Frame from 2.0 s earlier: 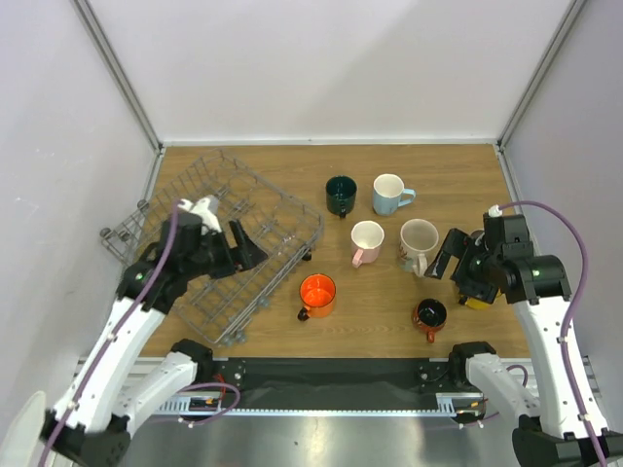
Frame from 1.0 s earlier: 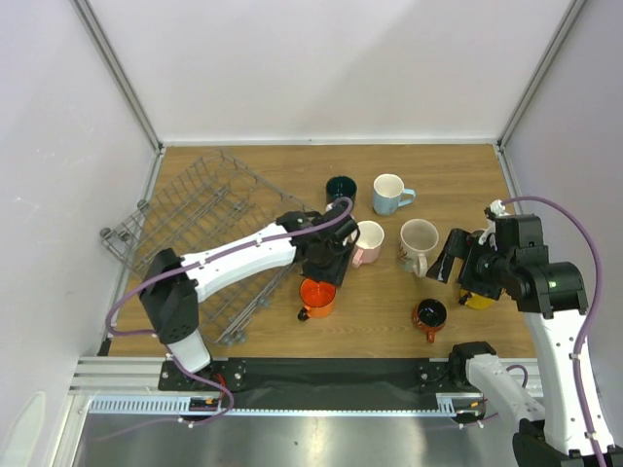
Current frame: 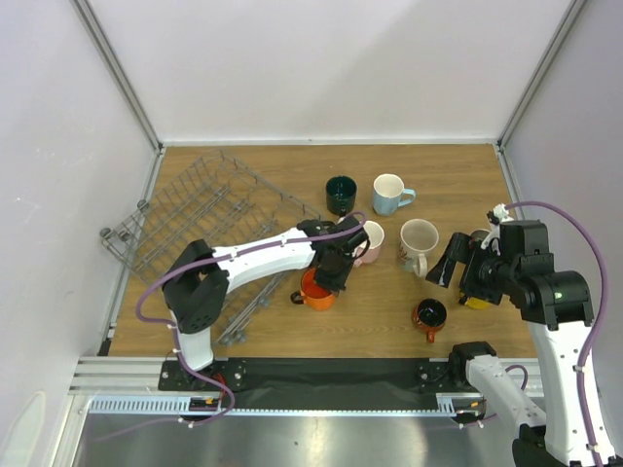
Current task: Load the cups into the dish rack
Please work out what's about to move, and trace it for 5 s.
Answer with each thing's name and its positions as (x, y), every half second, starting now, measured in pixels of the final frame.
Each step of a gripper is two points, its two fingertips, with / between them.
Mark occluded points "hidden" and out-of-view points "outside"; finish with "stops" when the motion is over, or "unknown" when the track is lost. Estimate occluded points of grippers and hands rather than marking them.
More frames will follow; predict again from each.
orange mug with black handle: (316, 290) (325, 262) (324, 202) (319, 176) (315, 186) (308, 182) (298, 188) (278, 184) (267, 202) hidden (275, 215)
robot's left gripper: (336, 294)/(336, 294) (342, 228)/(342, 228) (313, 167)/(313, 167) (299, 166)/(299, 166) (297, 176)/(297, 176) (295, 177)/(291, 173) (272, 228)/(268, 206) (211, 245)/(232, 229) (185, 269)/(213, 254) (184, 272)/(213, 257) (189, 277)/(218, 263)
robot's right gripper: (428, 275)/(461, 287) (410, 255)/(436, 263) (371, 222)/(380, 218) (333, 215)/(343, 208) (319, 215)/(324, 207) (311, 214)/(312, 212) (309, 213)/(311, 212) (284, 210)/(287, 208) (271, 223)/(274, 222) (278, 231)/(281, 230) (274, 234)/(278, 234)

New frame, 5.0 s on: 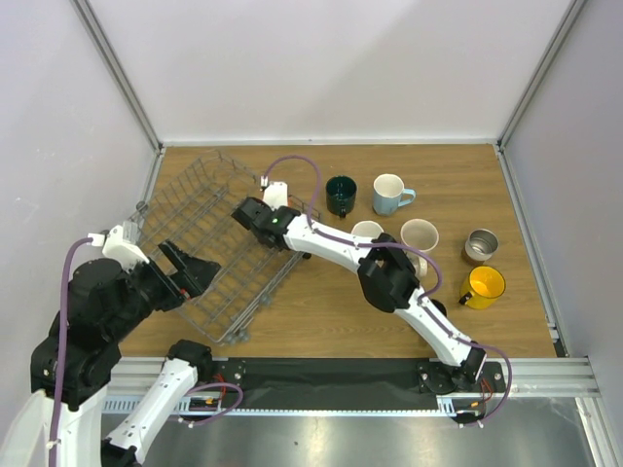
orange mug with black handle: (275, 215) (272, 217) (263, 216) hidden (263, 217) stops
pink mug: (367, 243) (367, 243) (367, 243) (367, 243) (367, 243) (367, 243) (367, 243) (367, 243) (364, 237) (365, 194) (356, 201)
robot's left gripper: (188, 277)/(218, 262) (189, 276)/(219, 262) (190, 273)/(219, 260) (192, 267)/(221, 254) (209, 253)/(236, 240) (224, 249)/(249, 237) (227, 254)/(252, 242) (229, 254)/(253, 242) (240, 250)/(263, 240) (265, 218)/(273, 205) (296, 222)/(285, 210)
robot's right gripper: (275, 233)/(278, 233) (273, 240)/(276, 240) (259, 243)/(283, 242) (249, 233)/(276, 231) (308, 173)/(331, 174) (372, 212)/(387, 213) (378, 228)/(394, 232) (373, 232)/(386, 235) (381, 234)/(381, 234) (378, 191)/(378, 191) (372, 195)/(372, 195)

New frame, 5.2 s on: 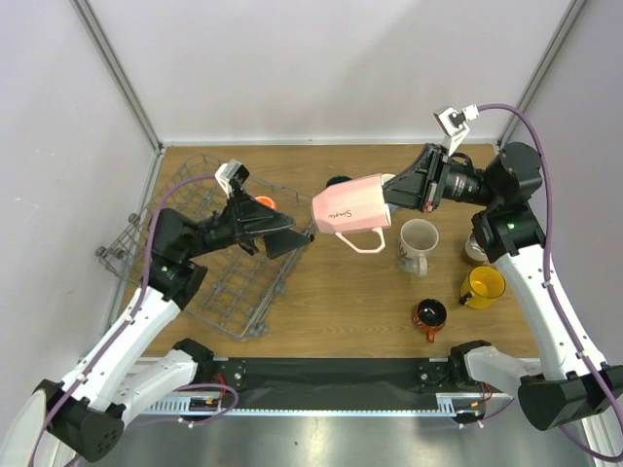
pink mug: (352, 208) (342, 221) (331, 222) (321, 224) (310, 215) (266, 197) (214, 194) (195, 186) (208, 193) (215, 202) (216, 202)
robot's left gripper: (308, 237)/(294, 220) (322, 235)/(301, 213) (323, 234)/(302, 211) (325, 234)/(306, 211) (322, 232)/(308, 213) (247, 190)/(256, 168) (191, 200)/(214, 180) (185, 189)/(205, 171) (204, 199)/(217, 178) (208, 211)/(219, 189) (210, 212)/(221, 191)
robot's right gripper: (371, 192)/(371, 192) (359, 201)/(359, 201) (345, 201)/(345, 201) (337, 205)/(337, 205) (336, 203)/(337, 192) (384, 193)/(407, 206) (388, 232)/(415, 243) (393, 237)/(421, 248) stops

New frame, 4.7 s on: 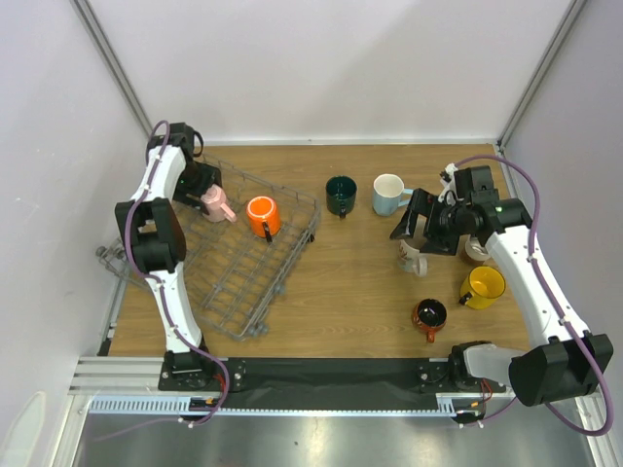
small red-brown cup with black interior: (429, 318) (429, 318) (429, 318) (429, 318) (429, 318) (429, 318) (429, 318) (429, 314) (406, 294) (360, 236) (330, 226)
robot's left gripper: (209, 211)/(220, 190) (210, 212)/(220, 190) (209, 215)/(222, 188) (202, 210)/(215, 183) (196, 222)/(212, 190) (232, 253)/(255, 225) (272, 241)/(294, 221) (278, 232)/(298, 215) (293, 229)/(309, 215) (308, 226)/(313, 221) (317, 227)/(318, 225)
robot's right gripper: (392, 236)/(420, 249) (392, 237)/(420, 249) (392, 235)/(419, 248) (392, 234)/(420, 246) (412, 228)/(443, 241) (430, 296)/(450, 306) (434, 310)/(450, 319) (441, 317)/(446, 320) (424, 308)/(425, 309) (360, 228)/(361, 228) (331, 225)/(332, 225)

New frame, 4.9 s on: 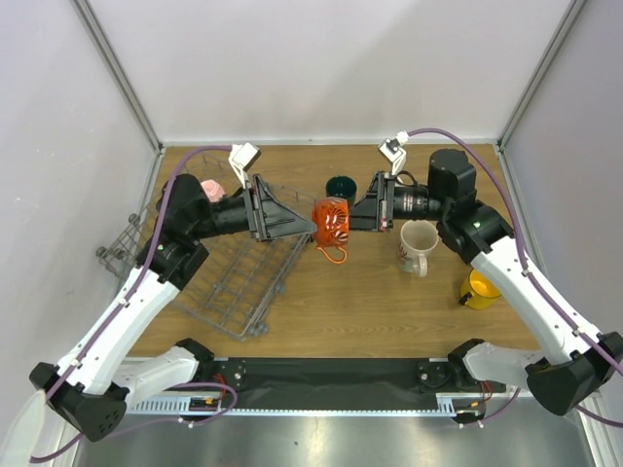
small red-brown cup with black interior: (331, 226) (326, 227) (323, 226) (323, 226) (323, 229) (279, 231) (242, 235) (252, 249) (259, 256) stops
robot's left gripper: (315, 226)/(316, 226) (319, 225)/(321, 222) (320, 227)/(325, 222) (321, 225)/(326, 221) (322, 229)/(327, 224) (256, 221)/(273, 204) (229, 240)/(253, 220) (242, 256)/(267, 242) (249, 261)/(274, 247) (248, 261)/(273, 247) (243, 257)/(271, 242)
robot's right gripper: (335, 224)/(335, 224) (327, 225)/(327, 226) (326, 225)/(326, 225) (326, 224)/(327, 224) (331, 213)/(340, 216) (366, 217)/(381, 224) (378, 239)/(395, 246) (393, 237)/(411, 245) (399, 233)/(419, 242) (407, 232)/(430, 240) (410, 230)/(433, 238)

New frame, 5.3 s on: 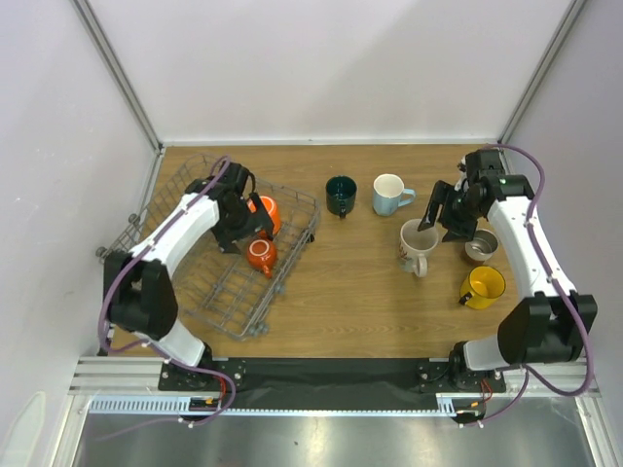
tall cream mug with coral pattern: (418, 246) (419, 246) (407, 231) (362, 185) (338, 173) (334, 180) (329, 188) (320, 198) (322, 199) (319, 205) (284, 201)
robot's left gripper: (241, 251)/(270, 235) (246, 232)/(270, 216) (258, 220)/(275, 214) (281, 198)/(286, 189) (289, 191)/(282, 175) (299, 200)/(289, 182) (305, 206)/(290, 184) (305, 207)/(291, 186) (305, 207)/(294, 188) (298, 212)/(294, 193) (236, 217)/(250, 193)
robot's right gripper: (419, 229)/(442, 239) (426, 235)/(437, 239) (424, 233)/(425, 233) (385, 167)/(385, 167) (357, 175)/(357, 175) (354, 177)/(354, 177) (345, 189)/(345, 189) (340, 194)/(340, 194) (340, 193)/(340, 193) (357, 170)/(362, 179) (386, 193)/(399, 207)

